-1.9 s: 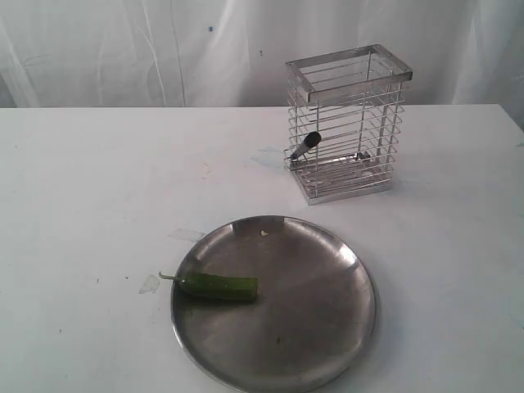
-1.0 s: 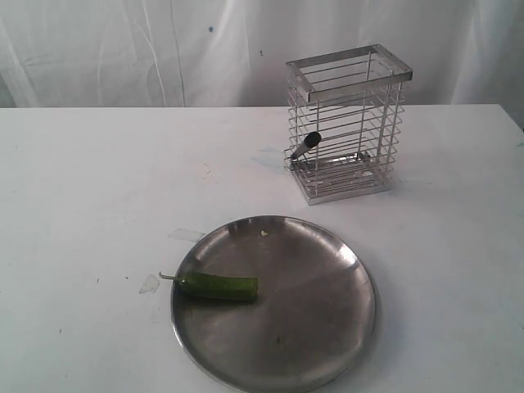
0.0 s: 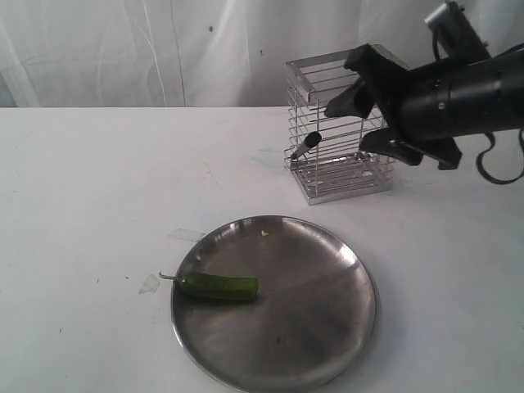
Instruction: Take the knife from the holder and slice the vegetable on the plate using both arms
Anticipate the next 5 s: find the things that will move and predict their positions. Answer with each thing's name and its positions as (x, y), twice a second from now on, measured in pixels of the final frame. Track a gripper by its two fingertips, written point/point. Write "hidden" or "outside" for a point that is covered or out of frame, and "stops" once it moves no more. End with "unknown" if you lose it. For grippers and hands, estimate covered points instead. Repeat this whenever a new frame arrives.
black knife: (301, 151) (301, 151) (295, 152) (285, 154) (275, 156) (270, 137) (278, 97) (359, 145) (339, 170) (319, 195) (301, 204)
wire knife holder: (346, 125) (346, 125) (330, 124) (304, 122) (278, 120) (251, 123) stops
robot's left gripper: outside outside outside outside outside outside outside outside outside outside (132, 205)/(150, 241)
robot's right gripper: (324, 111)/(356, 144) (300, 126)/(331, 154) (284, 123)/(315, 148) (291, 140)/(308, 154) (284, 141)/(295, 145) (283, 108)/(295, 111) (297, 59)/(310, 58) (389, 115)/(404, 108) (444, 162)/(459, 147) (417, 166)/(426, 144) (358, 162)/(364, 136)

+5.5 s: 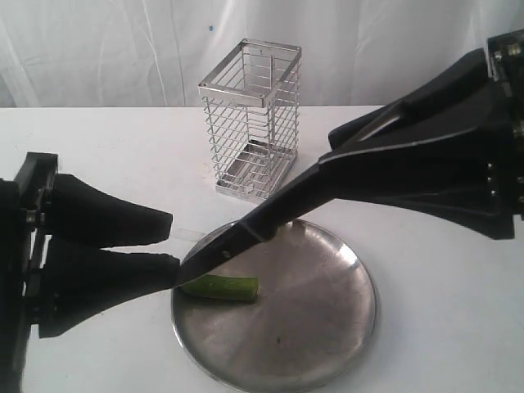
black knife: (283, 209) (265, 211) (259, 210) (261, 218) (262, 223) (262, 223) (272, 237) (282, 251) (307, 281) (335, 315) (332, 316)
robot's left gripper: (167, 227)/(176, 275) (182, 247)/(189, 293) (187, 253)/(195, 297) (196, 234)/(201, 279) (198, 242)/(201, 283) (214, 263)/(218, 301) (212, 279)/(214, 294) (218, 265)/(219, 268) (274, 306)/(276, 310) (295, 336)/(296, 340) (284, 350)/(286, 355)
robot's right gripper: (329, 169)/(336, 146) (314, 171)/(319, 145) (305, 169)/(310, 144) (309, 184)/(312, 158) (310, 187)/(313, 160) (310, 187)/(313, 160) (325, 212)/(327, 185) (456, 257)/(465, 209) (424, 251)/(430, 198) (390, 315)/(378, 261) (388, 329)/(375, 277)

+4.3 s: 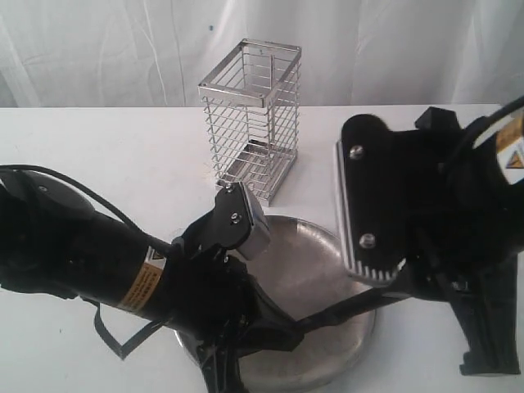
black knife: (336, 314) (333, 315) (331, 316) (330, 312) (332, 288) (335, 264) (343, 293) (340, 307) (330, 297) (326, 288) (327, 282)
robot's left gripper: (294, 335)/(296, 339) (284, 355)/(285, 359) (286, 335)/(288, 340) (287, 334)/(288, 339) (285, 332)/(287, 337) (231, 198)/(261, 248) (155, 175)/(194, 221) (188, 218)/(216, 265) (207, 245)/(231, 292) (343, 267)/(349, 366) (169, 35)/(214, 69)
robot's right gripper: (391, 294)/(383, 240) (391, 325)/(378, 272) (387, 331)/(374, 280) (391, 316)/(381, 277) (389, 315)/(382, 289) (401, 307)/(405, 287) (397, 359)/(413, 350) (337, 367)/(353, 363) (333, 351)/(349, 347) (325, 334)/(341, 330) (326, 330)/(341, 326)

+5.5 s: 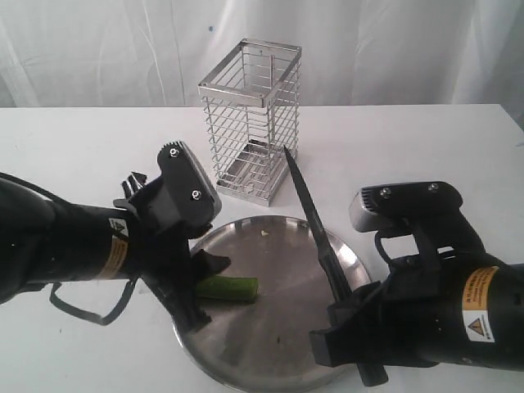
black knife: (332, 270) (332, 270) (330, 263) (322, 251) (315, 239) (311, 231) (310, 226) stops
robot's left gripper: (204, 226)/(228, 261) (277, 300)/(290, 354) (291, 284)/(305, 339) (306, 250)/(322, 304) (302, 41)/outside outside outside outside (137, 8)/outside (168, 72)/(188, 65) (175, 187)/(198, 212)
robot's right gripper: (333, 320)/(349, 314) (333, 318)/(349, 313) (329, 313)/(344, 307) (319, 299)/(334, 294) (311, 286)/(326, 281) (307, 280)/(322, 275) (307, 279)/(322, 274) (307, 279)/(322, 274) (310, 283)/(325, 278) stops

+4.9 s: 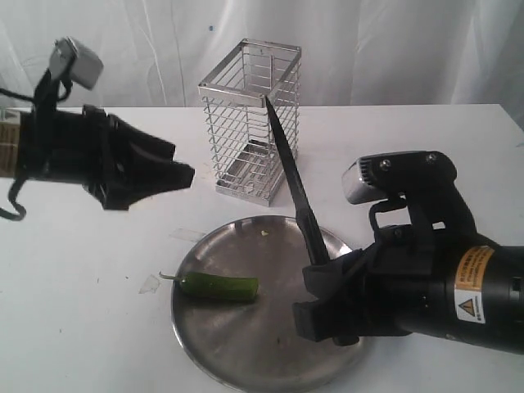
black knife: (309, 226) (307, 223) (309, 226) (321, 236) (368, 267) (367, 287) (334, 300) (318, 303) (303, 306) (296, 307) (296, 310)
green cucumber: (216, 287) (216, 287) (217, 287) (219, 286) (228, 285) (235, 287) (240, 291) stops
robot's left gripper: (175, 161)/(196, 180) (195, 217)/(213, 259) (202, 247)/(215, 292) (209, 275)/(218, 317) (211, 265)/(231, 282) (227, 291)/(250, 304) (224, 268)/(259, 284) (191, 216)/(227, 223) (193, 213)/(230, 217) (196, 220)/(233, 221) (206, 217)/(241, 218)
robot's right gripper: (307, 279)/(322, 274) (311, 278)/(326, 272) (315, 284)/(330, 277) (316, 284)/(331, 277) (379, 322)/(394, 314) (389, 354)/(404, 344) (358, 343)/(370, 331) (325, 347)/(336, 336) (314, 339)/(326, 330) (310, 344)/(322, 335) (310, 349)/(323, 340)

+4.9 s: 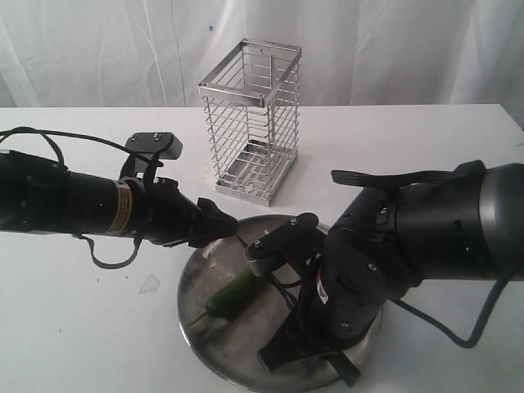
black knife: (296, 310) (296, 311) (296, 311) (296, 310) (294, 309) (297, 311) (302, 314) (306, 324) (305, 325) (297, 325) (294, 321)
green cucumber: (237, 292) (237, 292) (237, 292) (237, 292) (236, 291) (239, 290) (243, 291) (248, 306) (248, 310) (246, 316) (245, 318)
robot's left gripper: (203, 224)/(239, 225) (211, 209)/(246, 210) (228, 231)/(241, 233) (241, 233)/(250, 234) (252, 252)/(262, 255) (237, 244)/(248, 247) (243, 258)/(253, 261) (253, 259)/(263, 263) (248, 250)/(258, 254) (245, 288)/(254, 292) (245, 288)/(254, 292)
robot's right gripper: (310, 347)/(322, 338) (311, 350)/(323, 340) (310, 349)/(323, 340) (310, 349)/(323, 340) (311, 350)/(323, 340) (312, 350)/(324, 341) (317, 360)/(329, 350) (337, 382)/(350, 371) (334, 381)/(347, 370) (316, 366)/(328, 355) (319, 372)/(331, 361)

